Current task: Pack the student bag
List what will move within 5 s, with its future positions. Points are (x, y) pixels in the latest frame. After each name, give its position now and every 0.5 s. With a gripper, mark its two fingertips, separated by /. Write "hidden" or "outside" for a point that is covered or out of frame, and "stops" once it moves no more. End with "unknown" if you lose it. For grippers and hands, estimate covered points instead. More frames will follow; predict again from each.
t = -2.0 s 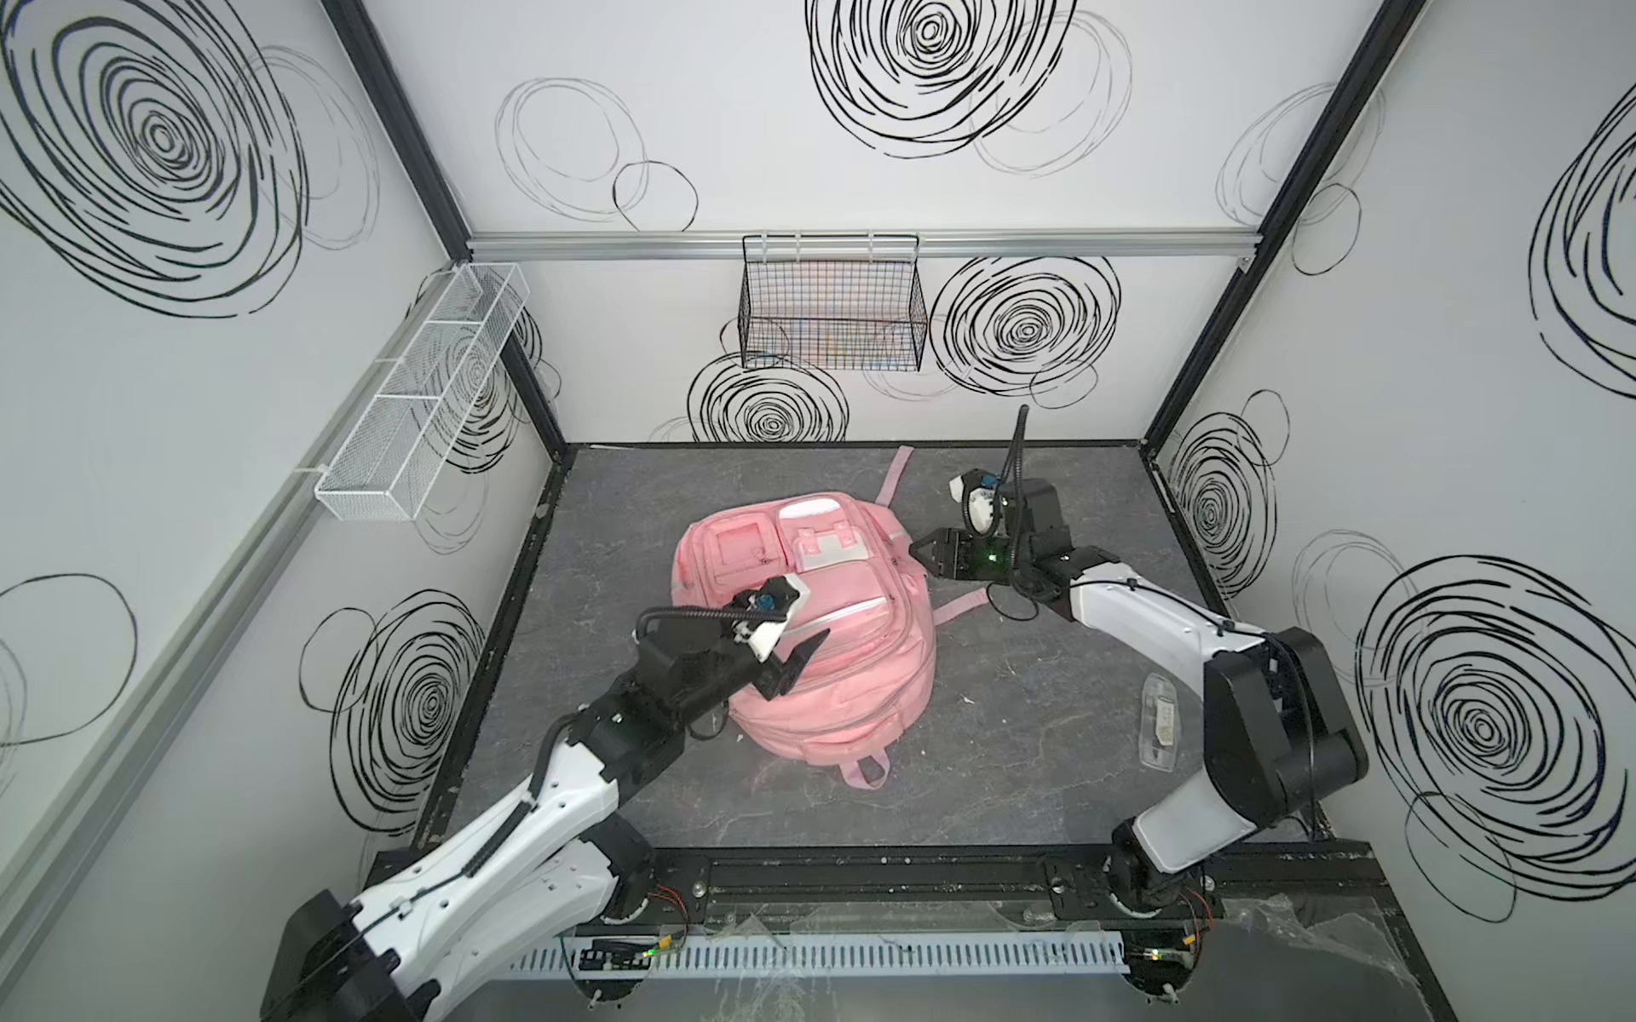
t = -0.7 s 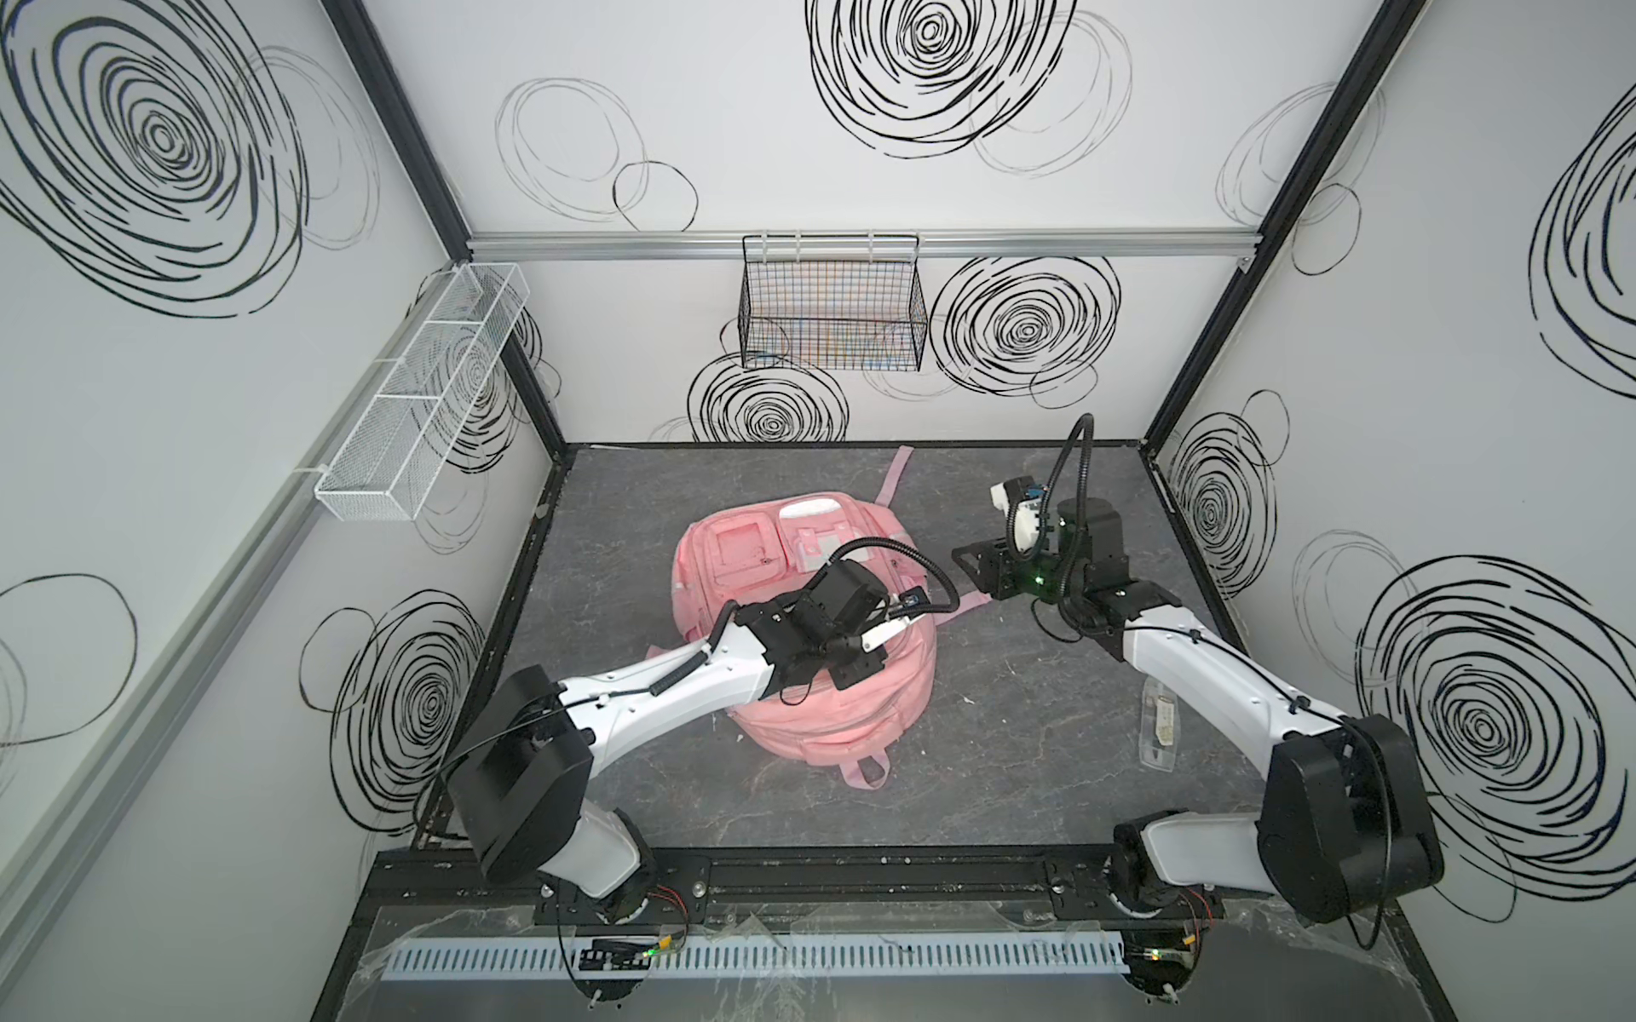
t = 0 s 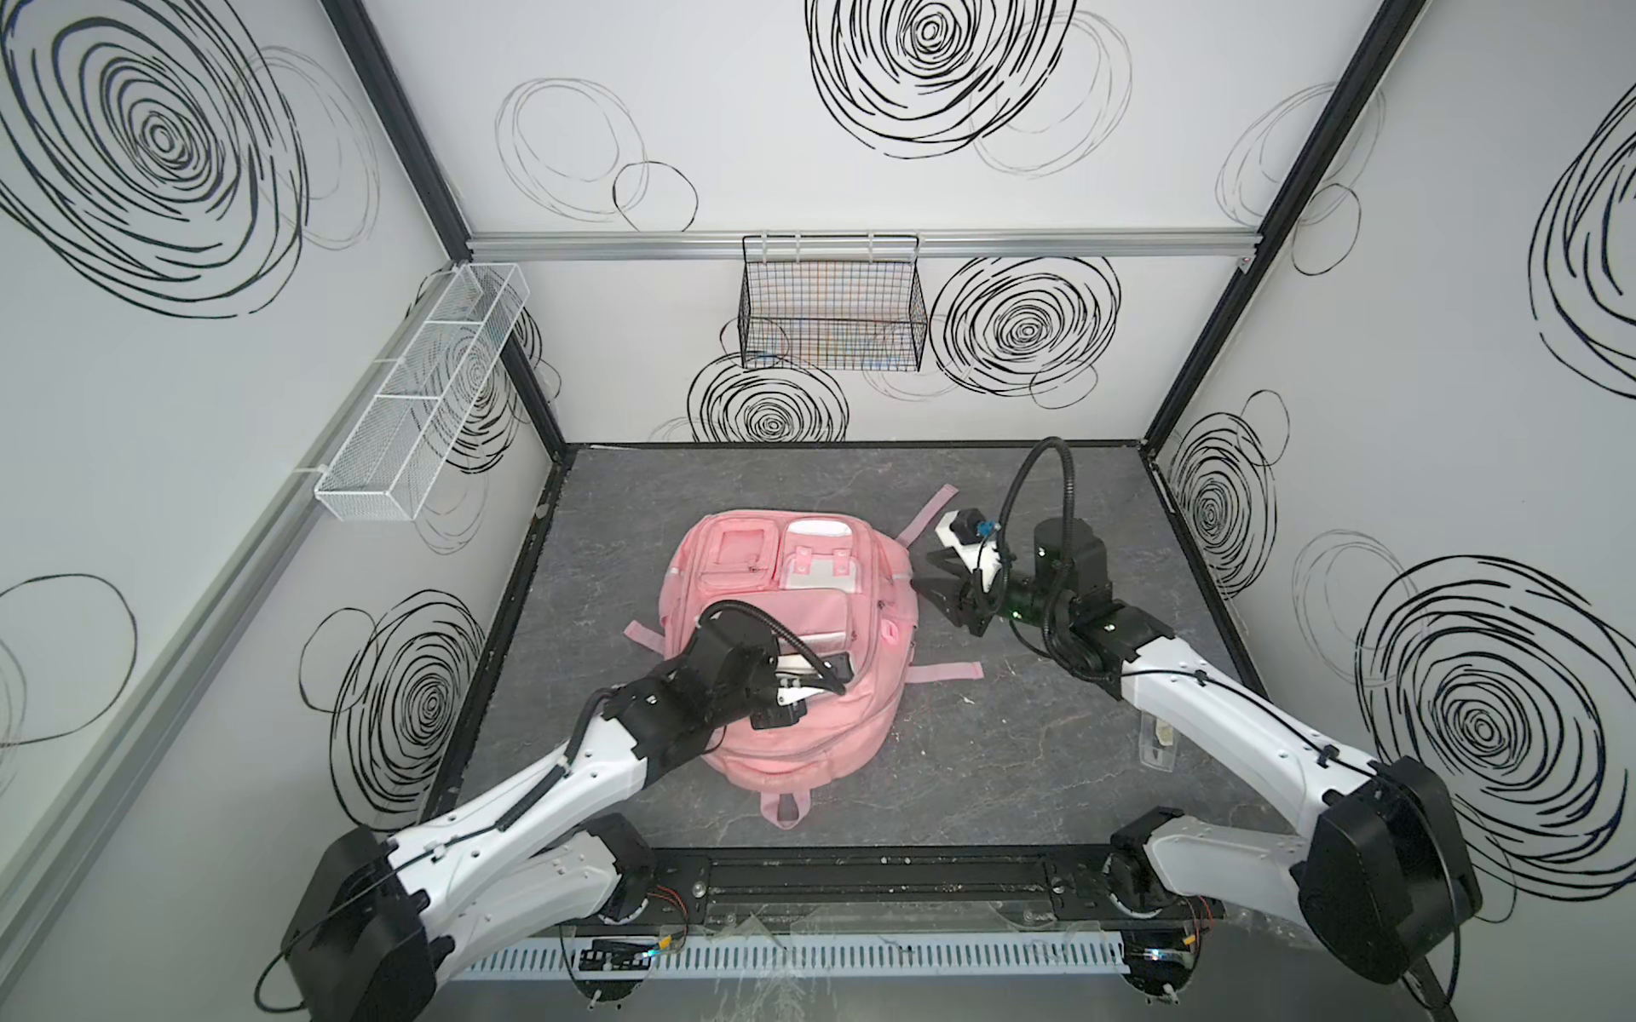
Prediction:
pink backpack: (787, 646) (786, 646) (785, 646) (785, 646) (785, 646) (797, 644) (817, 640) (842, 635) (851, 631) (815, 631) (815, 631)
robot's left gripper: (817, 662)/(818, 665) (814, 660)/(815, 663) (814, 661)/(815, 664) (812, 661)/(812, 664) (811, 659)/(811, 662) (828, 647)/(828, 650) (847, 632)/(849, 635) (860, 627)/(862, 629) (857, 625)/(858, 628) stops
robot's right gripper: (909, 585)/(924, 561) (867, 661)/(869, 626) (844, 649)/(844, 616) (840, 647)/(839, 628) (847, 647)/(847, 640) (864, 629)/(865, 625) (897, 608)/(898, 607) (912, 604)/(913, 604) (938, 584)/(958, 569) (903, 625)/(920, 602) (868, 615)/(881, 589)

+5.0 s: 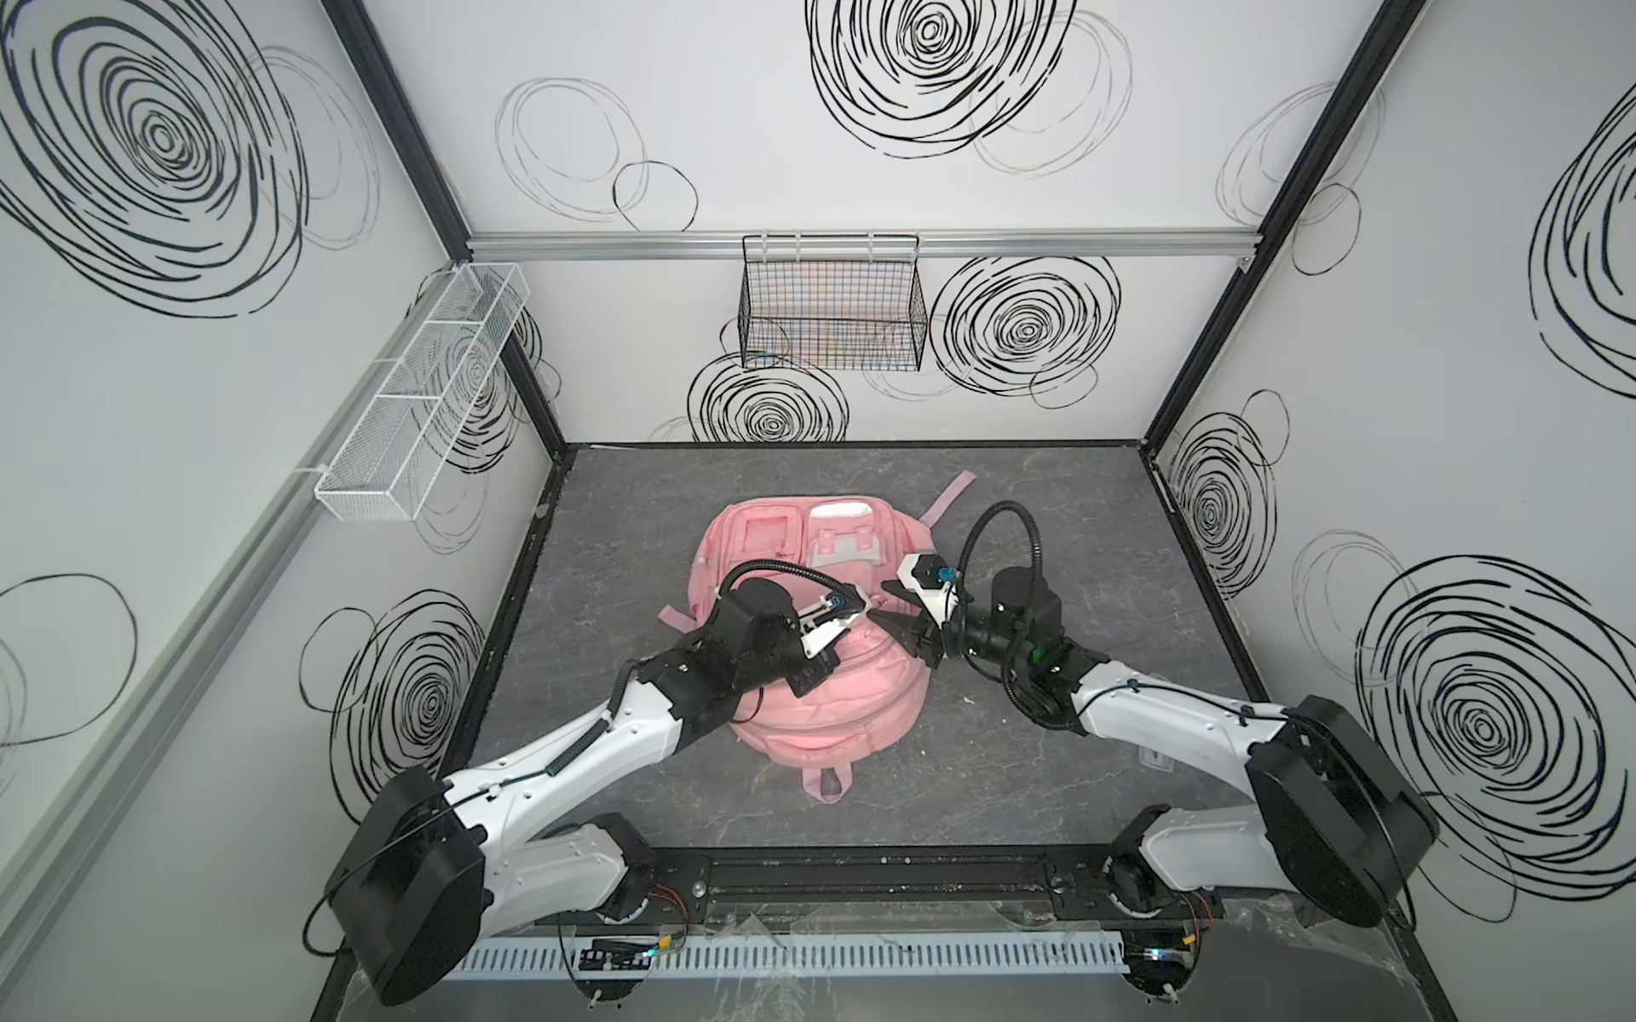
robot's left gripper: (845, 626)/(846, 629) (842, 628)/(844, 630) (840, 627)/(842, 630) (839, 625)/(840, 627) (856, 619)/(858, 621) (861, 610)/(888, 618) (784, 559)/(823, 563) (889, 575)/(911, 597) (876, 612)/(888, 628) (889, 630)/(889, 630) (888, 596)/(888, 596)
robot's right gripper: (868, 615)/(881, 589) (869, 614)/(875, 595) (863, 611)/(865, 600) (874, 599)/(874, 596) (879, 605)/(880, 603) (910, 617)/(911, 615) stops

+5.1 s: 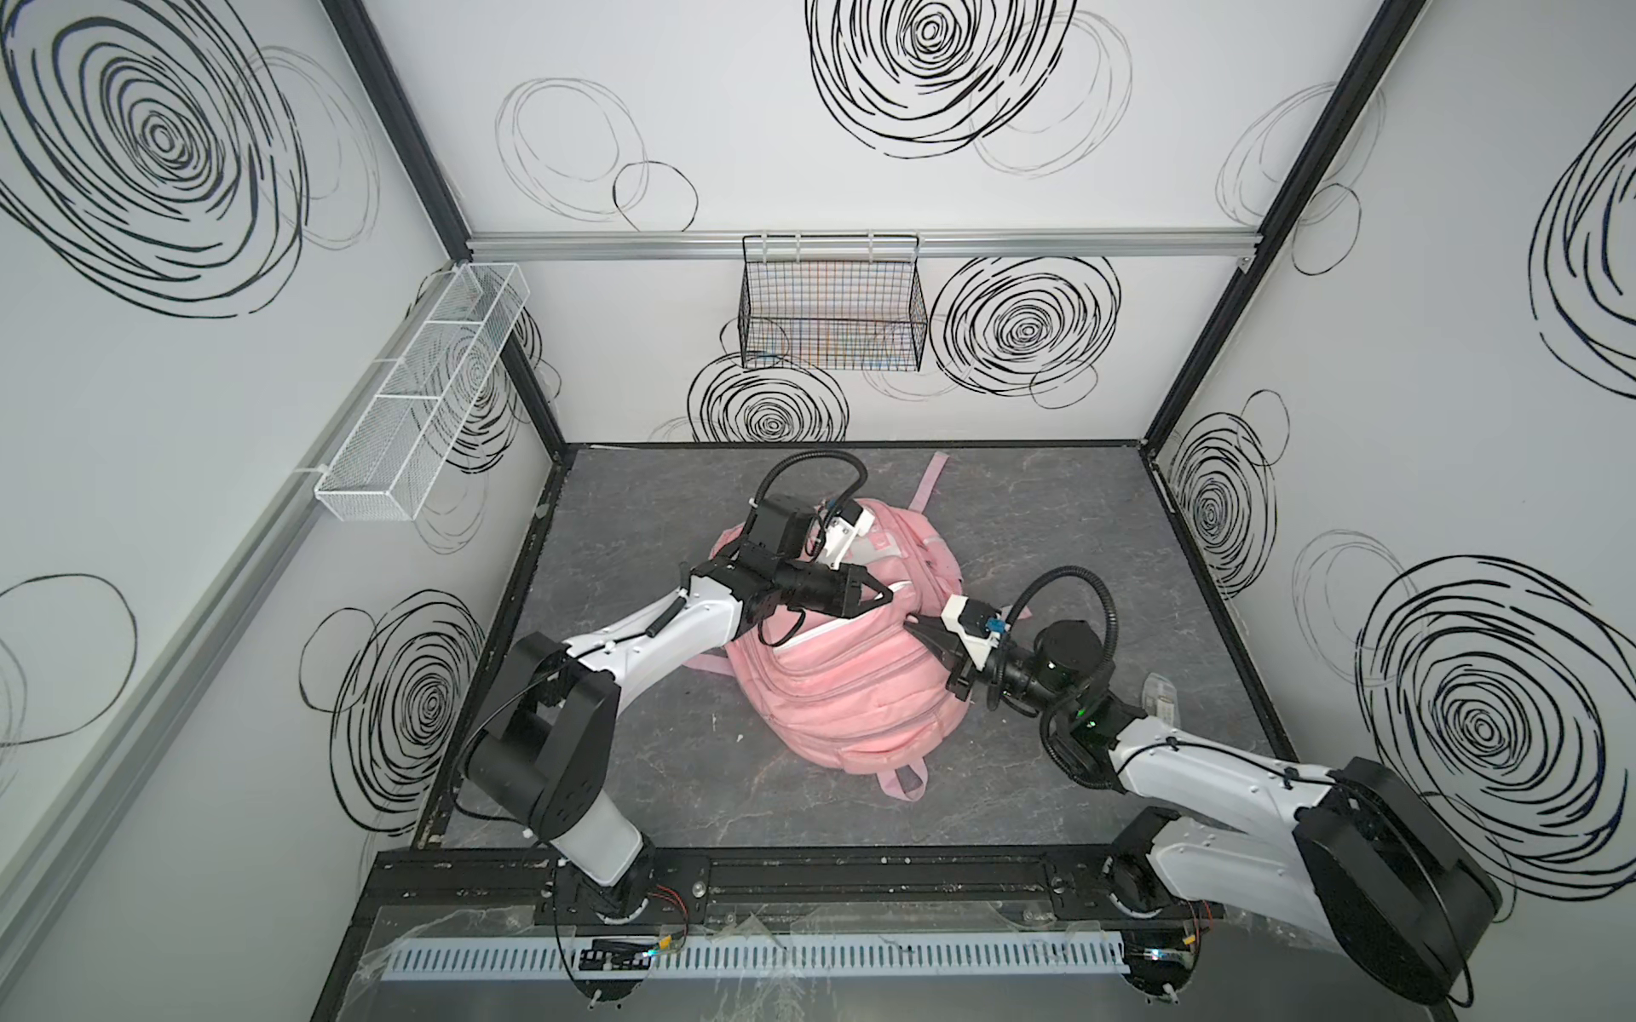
pink backpack: (836, 636) (840, 636) (824, 639) (809, 639) (804, 629) (803, 613) stops
robot's left gripper: (888, 594)/(889, 594) (897, 589)/(897, 589) (877, 551)/(878, 551) (862, 548)/(862, 548) (854, 547)/(854, 546) (836, 517)/(848, 512) (834, 508)/(855, 505) (878, 529)/(911, 553) (884, 547)/(918, 583) stops
robot's right gripper: (903, 627)/(903, 626) (893, 647)/(894, 646) (874, 684)/(875, 683) (864, 689)/(865, 688) (829, 685)/(830, 684) (811, 734)/(825, 698) (924, 638)/(955, 623) (1062, 553)/(1130, 575) (1128, 636)/(1185, 686) (1128, 673)/(1175, 728) (1125, 669)/(1171, 724)

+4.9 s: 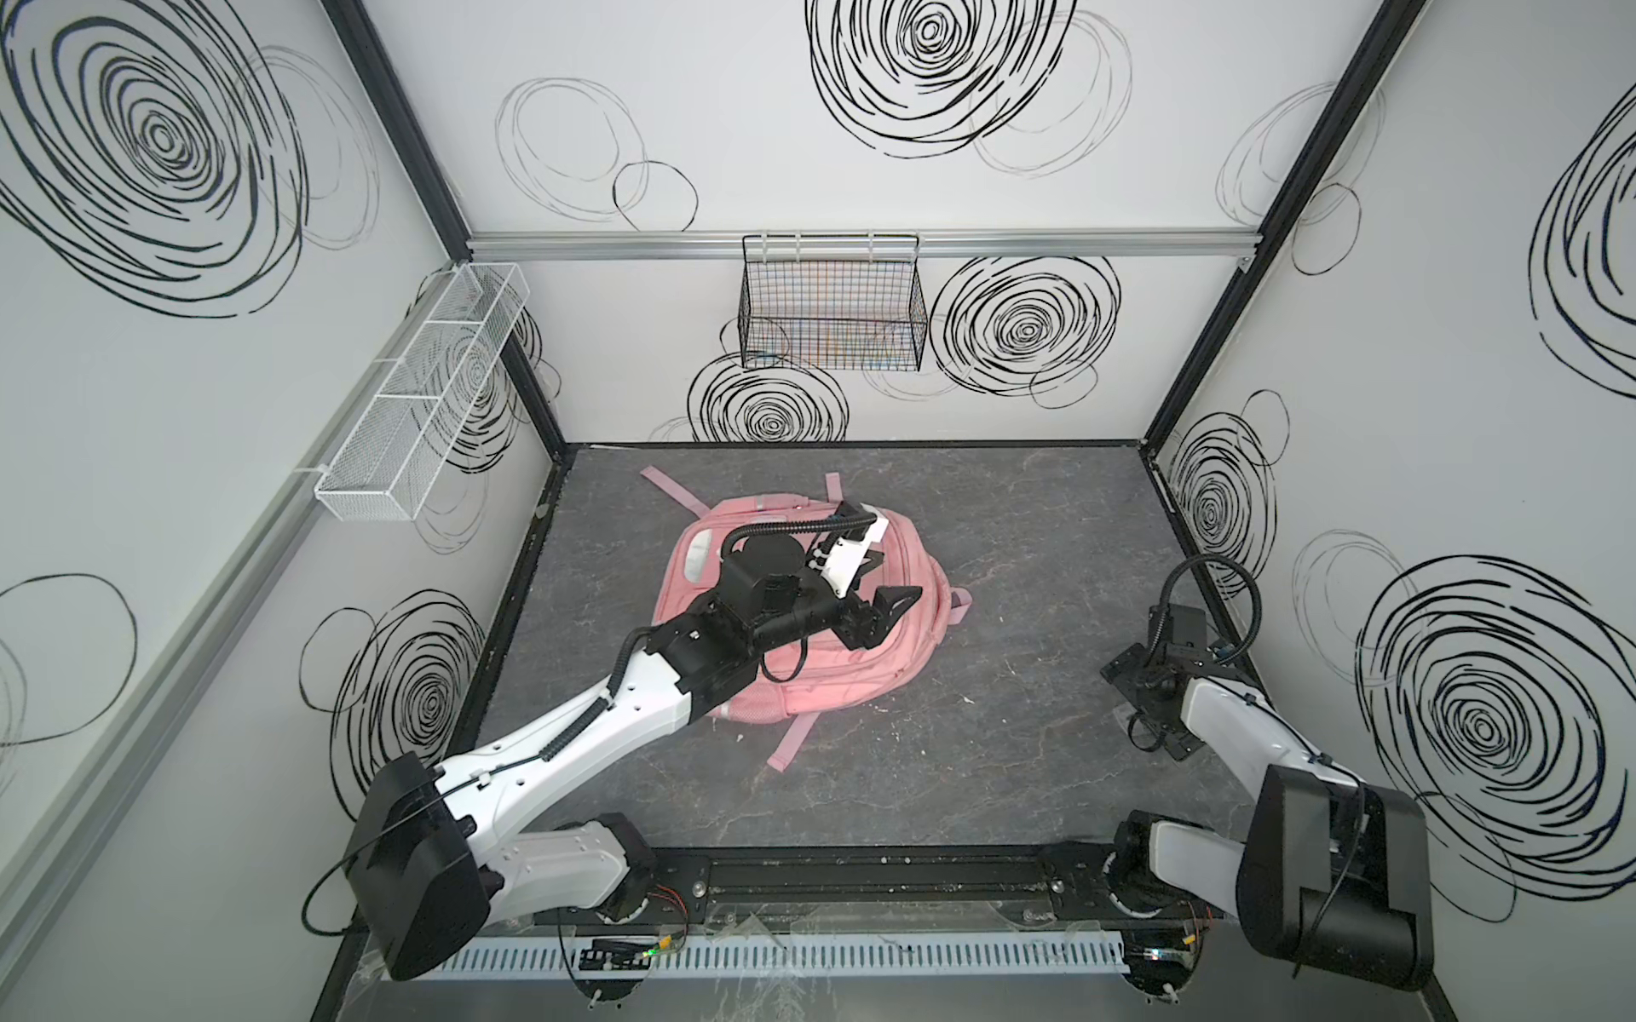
clear plastic stationery case: hidden (1156, 715) (1155, 715) (1150, 710) (1130, 695) (1102, 675) (1097, 668) (1099, 664) (1089, 662) stops
robot's left gripper: (884, 558)/(919, 591) (889, 565)/(922, 596) (887, 566)/(921, 597) (881, 564)/(917, 594) (879, 561)/(915, 592) (878, 565)/(914, 595) (875, 566)/(912, 596) (874, 563)/(911, 592) (870, 559)/(909, 586) (859, 550)/(901, 566) (847, 553)/(887, 571)
robot's right gripper: (1124, 675)/(1171, 730) (1145, 656)/(1191, 713) (1135, 665)/(1174, 723) (1132, 672)/(1159, 714) (1116, 671)/(1137, 699) (1081, 661)/(1112, 693) (1089, 640)/(1122, 680) (1094, 651)/(1114, 673) (1090, 644)/(1107, 660) (1054, 631)/(1081, 651) (1068, 650)/(1109, 680)

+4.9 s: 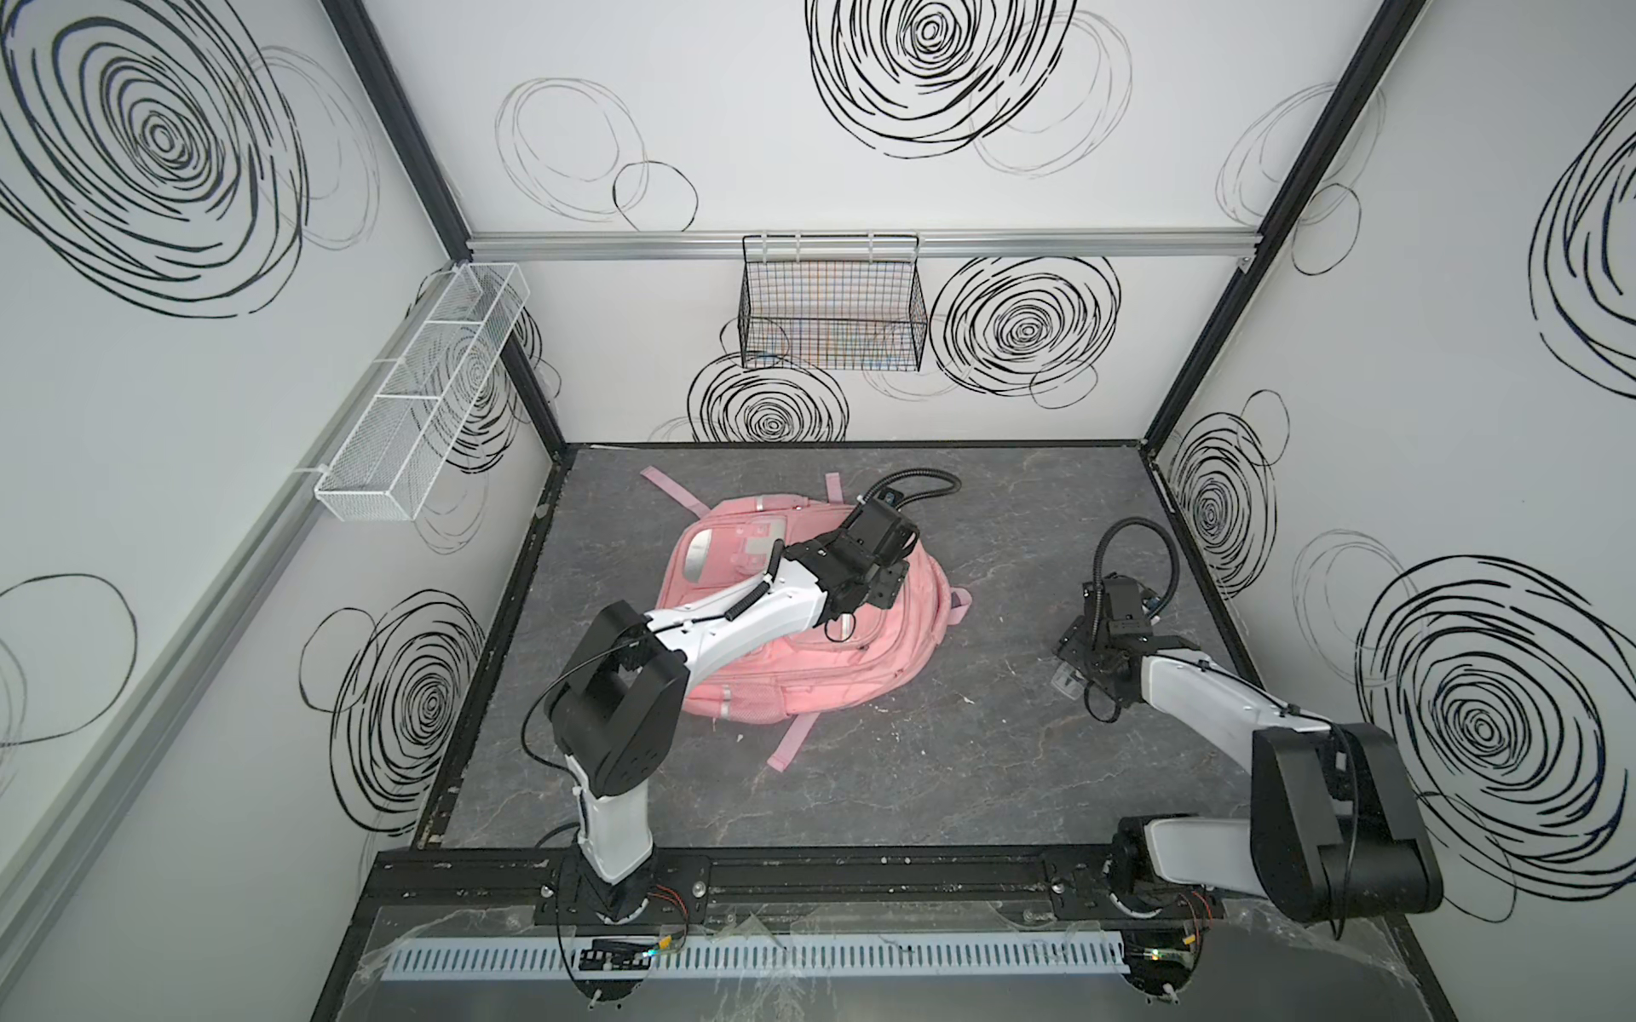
clear plastic stationery case: (1084, 662) (1084, 664) (1082, 664) (1081, 664) (1072, 666) (1051, 658) (1031, 646) (997, 609) (950, 580) (896, 585) (864, 592)
robot's left gripper: (847, 554)/(888, 571) (848, 554)/(889, 572) (857, 559)/(877, 568) (846, 561)/(850, 563) stops
robot's right gripper: (1071, 643)/(1110, 674) (1073, 649)/(1106, 672) (1074, 649)/(1099, 667) (1072, 652)/(1096, 669) (1065, 651)/(1089, 669) (1036, 648)/(1060, 664) (1016, 632)/(1038, 648) (985, 594)/(1007, 609) (935, 562)/(958, 575) (886, 578)/(909, 590) (839, 586)/(861, 598)

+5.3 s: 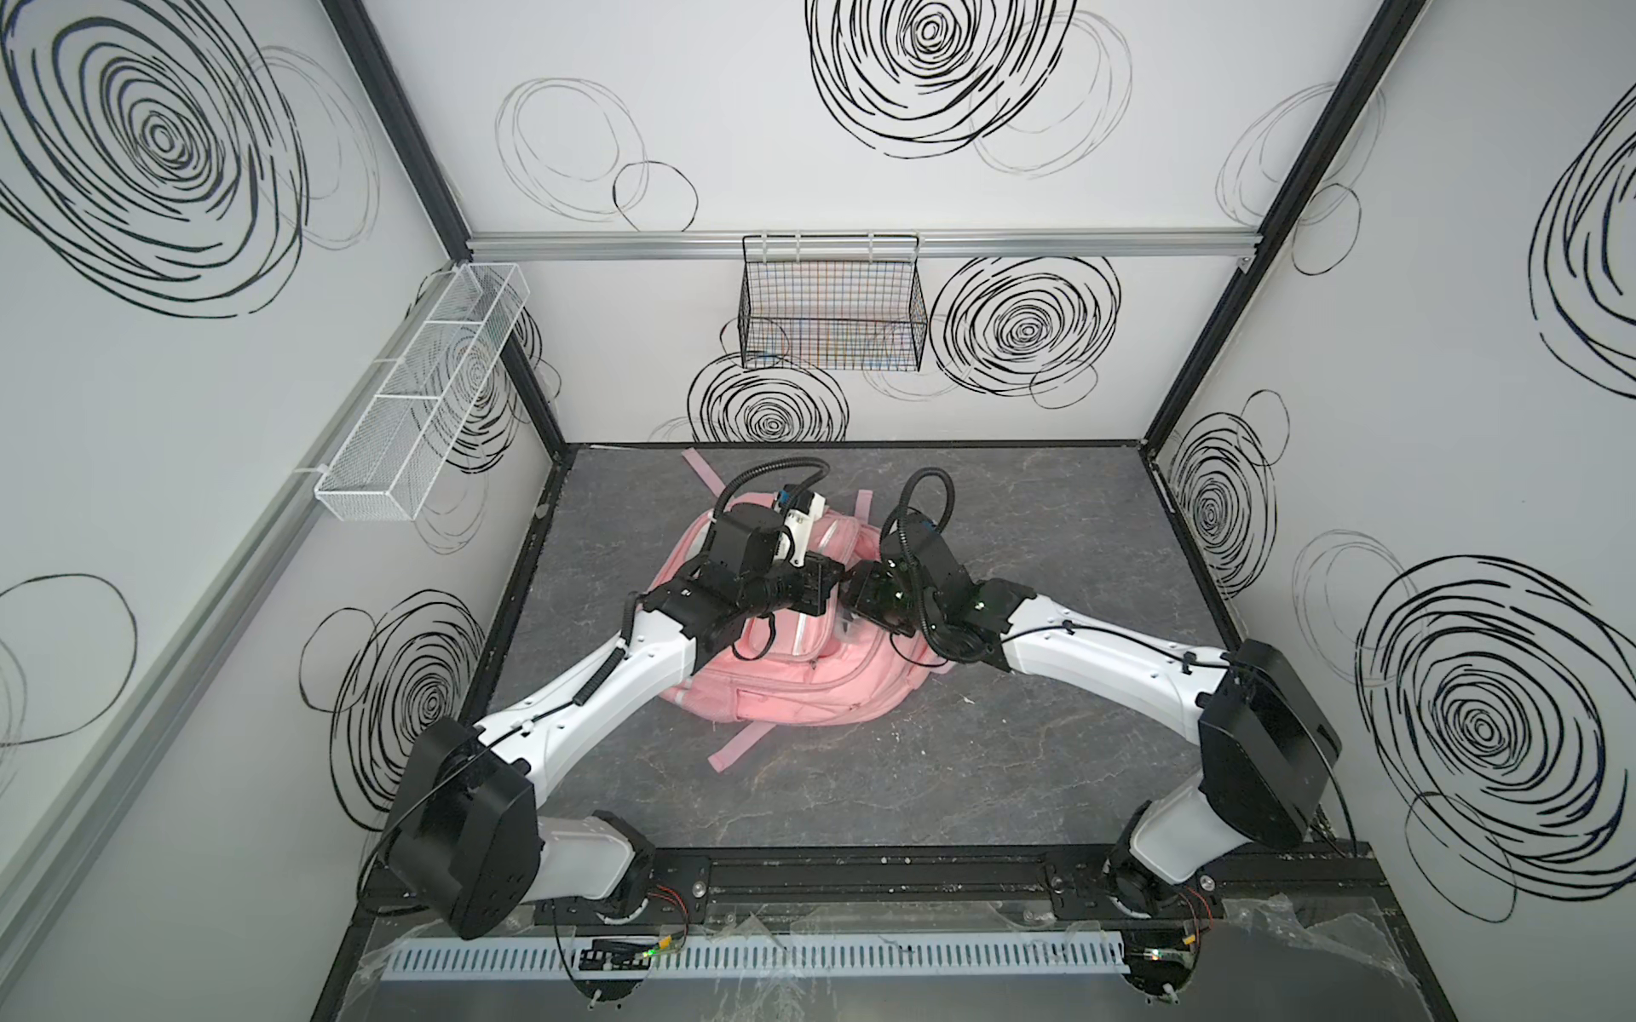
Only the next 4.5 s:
robot's left gripper: (842, 569)/(844, 570) (840, 568)/(843, 569) (839, 568)/(841, 568) (837, 566)/(839, 567) (831, 561)/(855, 566) (793, 534)/(824, 543) (709, 569)/(754, 577) (707, 568)/(752, 576) (766, 603)/(801, 634) (815, 638)/(831, 681)
robot's right gripper: (833, 586)/(854, 598) (827, 584)/(849, 596) (823, 581)/(848, 595) (823, 578)/(850, 595) (851, 588)/(878, 600) (815, 696)/(842, 691) (800, 694)/(826, 690) (816, 675)/(824, 675) (830, 668)/(833, 668) (844, 673)/(845, 673)

